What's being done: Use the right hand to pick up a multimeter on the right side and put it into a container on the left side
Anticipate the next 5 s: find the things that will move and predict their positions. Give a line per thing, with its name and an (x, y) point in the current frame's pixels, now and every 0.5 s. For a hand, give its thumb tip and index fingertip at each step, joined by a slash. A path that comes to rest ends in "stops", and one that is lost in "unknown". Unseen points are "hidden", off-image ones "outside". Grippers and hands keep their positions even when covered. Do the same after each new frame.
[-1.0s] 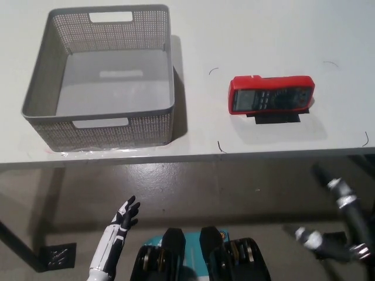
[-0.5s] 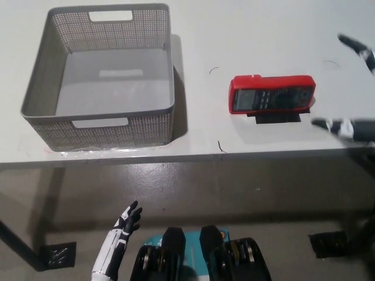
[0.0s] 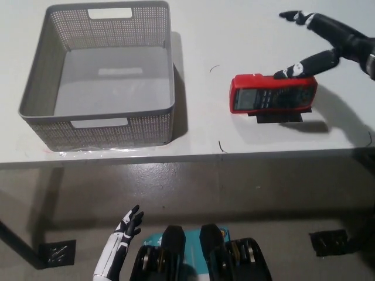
red multimeter: (272, 94) (272, 94) (272, 94) (272, 94) (281, 92) (299, 88) (298, 86) (282, 66) (238, 0) hidden (115, 43)
left robot hand: (122, 221)/(138, 205) (124, 222)/(140, 206) (125, 221)/(141, 204) (127, 215)/(143, 198) (128, 212)/(145, 195) (128, 214)/(145, 198) (129, 216)/(145, 200) (129, 217)/(145, 201) (129, 222)/(145, 207) (135, 224)/(152, 208) (139, 225)/(156, 209)
right robot hand: (274, 76)/(279, 15) (247, 88)/(253, 46) (243, 115)/(248, 73) (253, 112)/(255, 78) (264, 100)/(272, 72) (284, 82)/(301, 62) (292, 68)/(303, 69) (290, 49)/(287, 52) outside outside (97, 31)/(118, 14)

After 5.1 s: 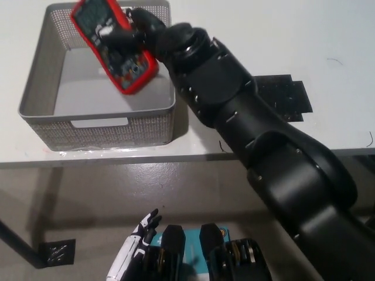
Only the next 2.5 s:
red multimeter: (115, 43) (123, 61) (111, 80) (125, 71) stops
left robot hand: (139, 225)/(157, 209) (149, 224)/(167, 210) (159, 224)/(178, 211) (160, 222)/(179, 208) (159, 222)/(178, 210) (155, 229)/(174, 215)
right robot hand: (97, 31)/(118, 14) (102, 38)/(120, 17) (80, 13)/(103, 0) outside (207, 5)/(240, 0) (258, 127)/(287, 74)

